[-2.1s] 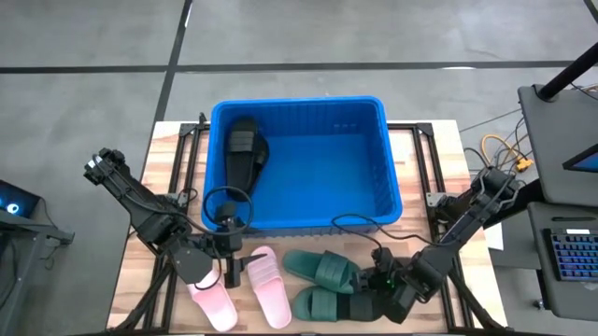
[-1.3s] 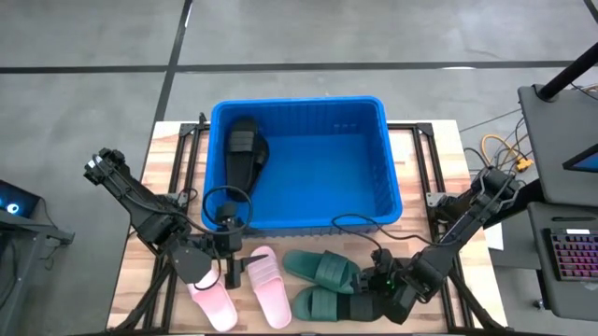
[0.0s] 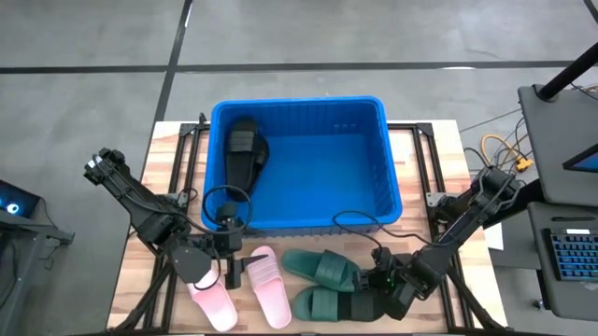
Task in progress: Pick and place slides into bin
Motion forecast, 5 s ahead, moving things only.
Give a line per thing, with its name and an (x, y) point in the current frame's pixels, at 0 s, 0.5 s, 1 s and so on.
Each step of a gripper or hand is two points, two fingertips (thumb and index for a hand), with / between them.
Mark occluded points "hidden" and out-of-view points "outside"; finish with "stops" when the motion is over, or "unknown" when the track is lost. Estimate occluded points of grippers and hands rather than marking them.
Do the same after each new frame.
green slide: (321, 269) (327, 270) (333, 271) (337, 275) (333, 281) (327, 232) (319, 176) (310, 173) (301, 170) (293, 166) (291, 161)
robot's left gripper: (266, 233)/(269, 253) (267, 234)/(269, 253) (267, 233)/(269, 253) (267, 233)/(269, 253) (266, 232)/(268, 252) (262, 227)/(264, 248) (267, 204)/(272, 223) (270, 196)/(276, 215) stops
robot's right gripper: (353, 282)/(360, 281) (354, 280)/(355, 280) (362, 273)/(363, 273) (372, 266)/(372, 266) (370, 263)/(370, 262) (364, 210)/(364, 210) (350, 149)/(350, 148) (323, 139)/(323, 138) (308, 139)/(308, 139) (302, 134)/(302, 133) (301, 132)/(301, 131)

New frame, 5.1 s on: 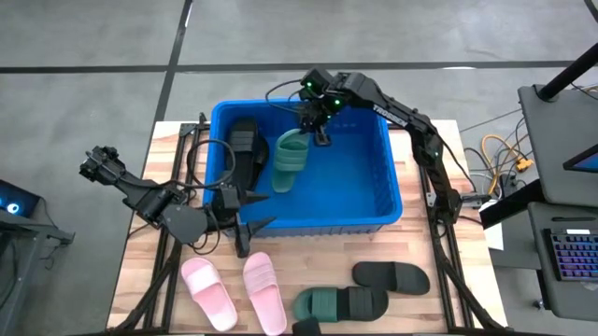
green slide: (291, 161) (287, 161) (284, 162) (285, 162) (286, 163) (284, 164) (282, 165) (280, 166) (281, 168) stops
human hand: outside outside (334, 334)/(325, 332) (331, 334)/(322, 325) (328, 333)/(320, 319) (325, 332)/(316, 317) (322, 330)/(312, 314) (320, 330)/(308, 313) (320, 331)/(309, 315) (320, 332)/(310, 317) (321, 334)/(311, 320)
robot's right gripper: (299, 133)/(299, 133) (292, 130)/(292, 130) (296, 138)/(296, 137) (301, 133)/(301, 132) (297, 131)/(297, 131) (288, 128)/(288, 128) (289, 134)/(289, 134) (287, 132)/(287, 131) (290, 136)/(290, 135) (289, 134)/(289, 134) (288, 140)/(288, 140)

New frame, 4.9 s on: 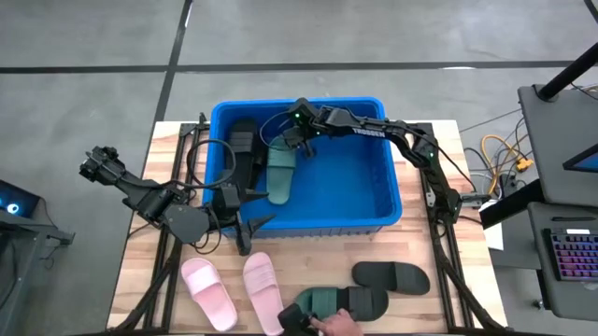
robot's left gripper: (270, 193)/(276, 211) (270, 193)/(276, 211) (270, 193)/(276, 211) (270, 194)/(276, 212) (270, 194)/(277, 212) (270, 194)/(277, 212) (270, 197)/(276, 215) (273, 210)/(276, 230) (283, 245)/(283, 264) (290, 276)/(295, 290) (295, 291)/(302, 303)
robot's right gripper: (288, 138)/(288, 137) (289, 142)/(289, 142) (288, 137)/(288, 136) (287, 133)/(287, 133) (287, 135)/(286, 130) (292, 132)/(291, 125) (315, 155)/(314, 149) (367, 206)/(367, 201) (381, 276)/(380, 269) (379, 287)/(378, 280) (380, 289)/(379, 282)

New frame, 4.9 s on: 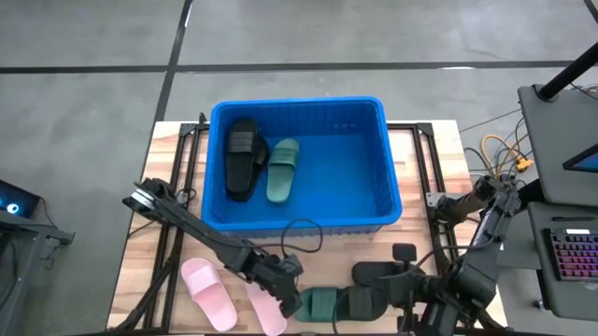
robot's left gripper: (294, 290)/(301, 302) (293, 292)/(300, 304) (299, 296)/(306, 307) (300, 294)/(308, 305) (299, 291)/(307, 303) (298, 293)/(306, 304) (297, 295)/(305, 306) (296, 292)/(304, 303) (299, 292)/(305, 300) (302, 297)/(302, 298) (297, 290)/(297, 290)
robot's right gripper: (378, 287)/(378, 280) (389, 302)/(388, 294) (387, 299)/(386, 291) (386, 300)/(386, 293) stops

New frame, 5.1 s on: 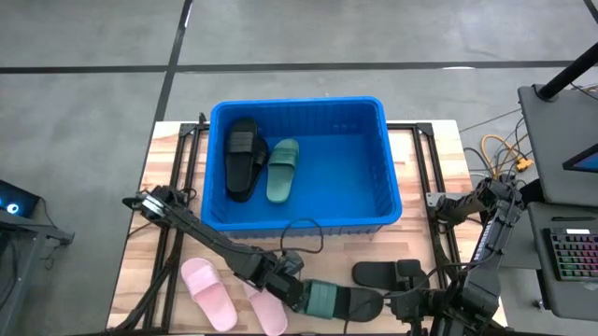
green slide: (329, 300) (316, 279) (294, 263) (288, 259) (287, 259) (287, 259) (287, 259) (290, 260) (295, 262) (300, 264) (299, 267)
black slide: (347, 302) (328, 284) (308, 268) (304, 264) (304, 263) (304, 263) (305, 264) (307, 263) (311, 261) stops
robot's left gripper: (296, 286)/(296, 286) (294, 254)/(294, 255) (301, 254)/(301, 255) (287, 266)/(287, 266) (269, 266)/(274, 269) (256, 262)/(268, 268) (265, 263)/(275, 271) (267, 263)/(274, 268) (274, 265)/(276, 267) (280, 273)/(281, 273) (282, 277)/(282, 277)
robot's right gripper: (387, 303)/(386, 296) (383, 301)/(382, 294) (371, 301)/(370, 296) (373, 304)/(372, 299) stops

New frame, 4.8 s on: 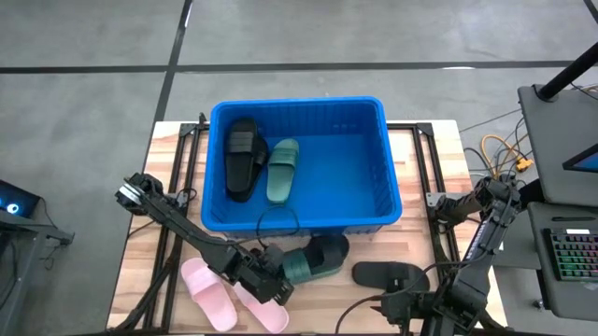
green slide: (303, 265) (293, 270) (283, 275) (273, 280) (273, 280) (273, 280) (273, 280) (273, 280) (273, 281) (274, 283) (261, 263)
black slide: (318, 257) (310, 260) (301, 264) (293, 268) (293, 268) (293, 268) (293, 268) (293, 268) (294, 269) (295, 273) (292, 261)
robot's left gripper: (288, 280)/(288, 280) (274, 267)/(274, 267) (278, 267)/(278, 267) (278, 267)/(278, 267) (268, 267)/(268, 268) (251, 270)/(261, 279) (239, 267)/(252, 277) (242, 274)/(255, 282) (249, 280)/(260, 287) (255, 286)/(255, 286) (252, 278)/(252, 278)

